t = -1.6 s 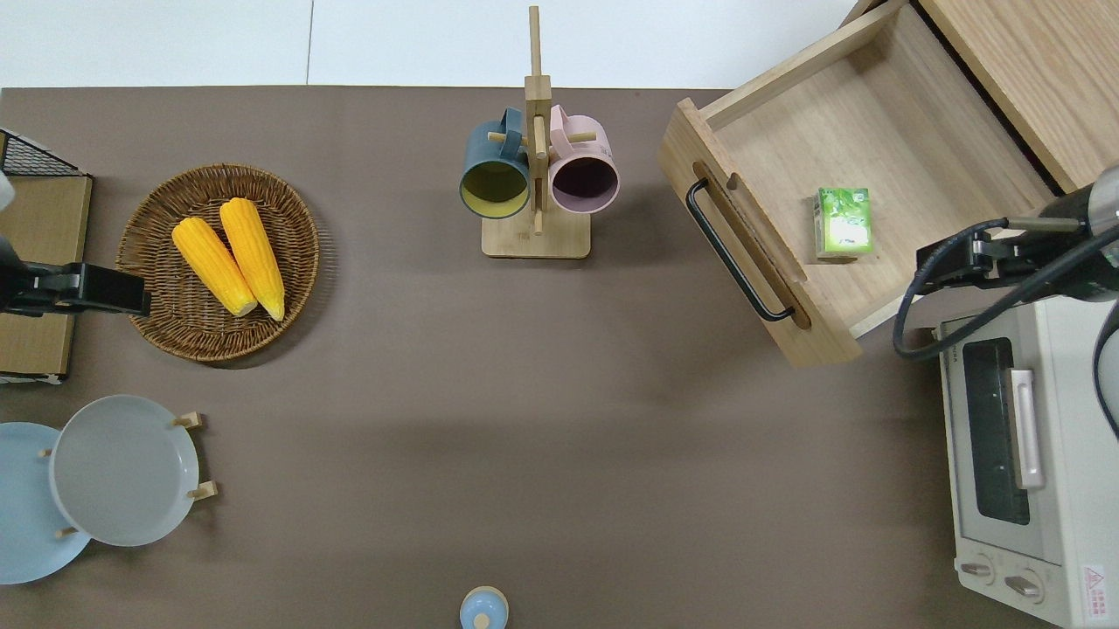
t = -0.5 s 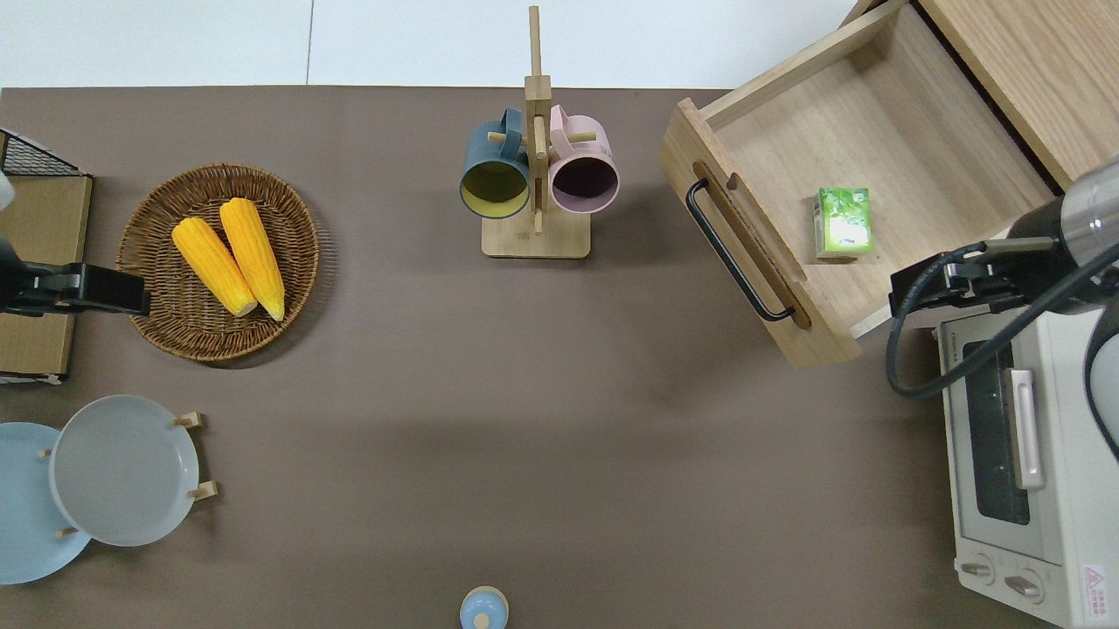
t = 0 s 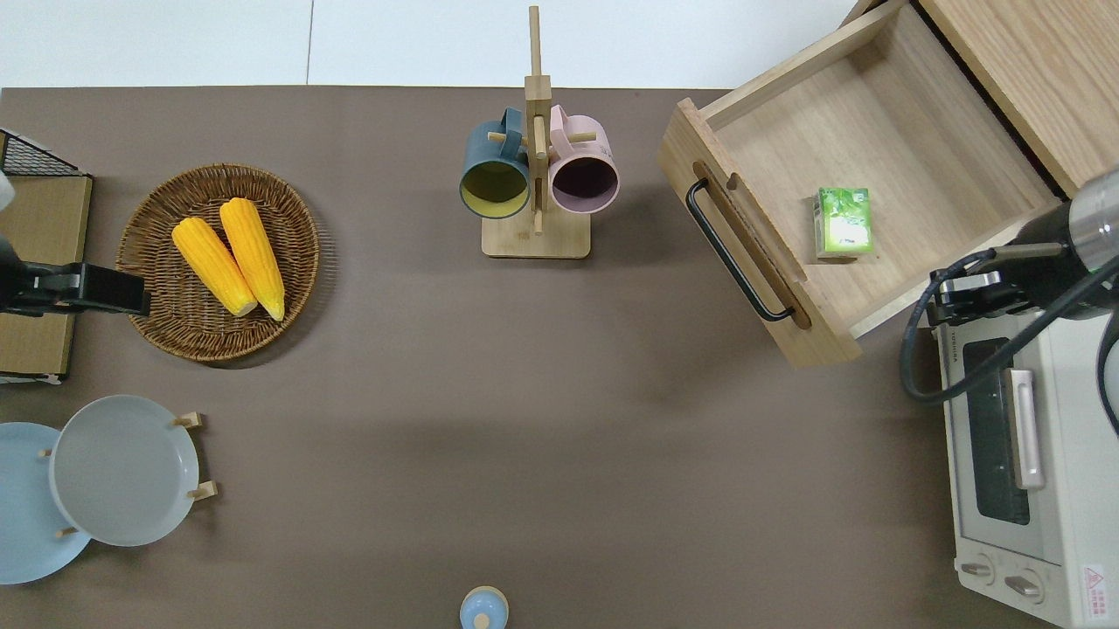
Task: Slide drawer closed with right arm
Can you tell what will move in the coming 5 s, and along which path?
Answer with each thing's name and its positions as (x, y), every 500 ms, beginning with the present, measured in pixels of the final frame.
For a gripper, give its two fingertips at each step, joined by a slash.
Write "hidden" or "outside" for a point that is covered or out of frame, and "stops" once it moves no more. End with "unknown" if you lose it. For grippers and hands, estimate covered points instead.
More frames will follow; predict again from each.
wooden drawer with black handle: (857, 182) (857, 182) (857, 182) (857, 182) (857, 182) (857, 182) (857, 182) (857, 182) (871, 173) (905, 153) (941, 132)
robot's right gripper: (958, 316)/(934, 317) (941, 324)/(940, 324) (842, 330)/(841, 330) (723, 320)/(722, 320) (684, 302)/(684, 301) (669, 290)/(668, 290) (671, 287)/(671, 286) (695, 277)/(694, 276) (711, 263)/(711, 262) (743, 249)/(743, 249) (784, 239)/(783, 238)

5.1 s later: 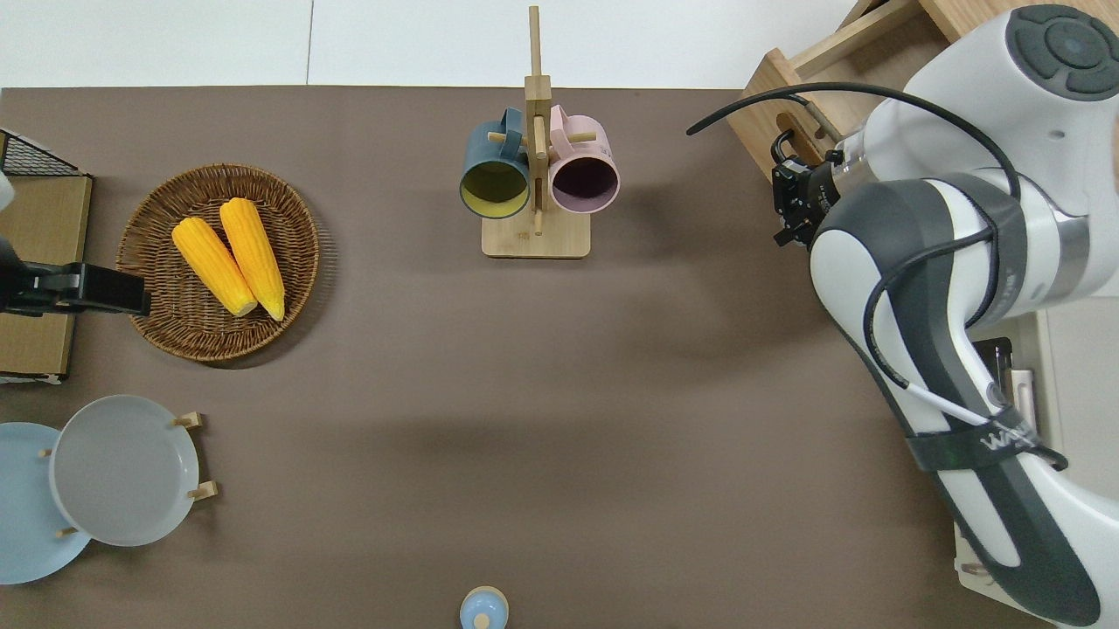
wooden drawer with black handle: (946, 129) (969, 116) (992, 102) (1016, 86) (1039, 73) (1052, 66) stops
robot's right gripper: (787, 238)/(787, 237) (806, 234)/(806, 234) (840, 229)/(840, 229) (871, 220)/(870, 219) (913, 213)/(913, 213) (932, 214)/(931, 214) (933, 215)/(932, 214) (890, 211)/(890, 211) (832, 228)/(832, 227) (873, 287)/(872, 287) (953, 310)/(952, 310)

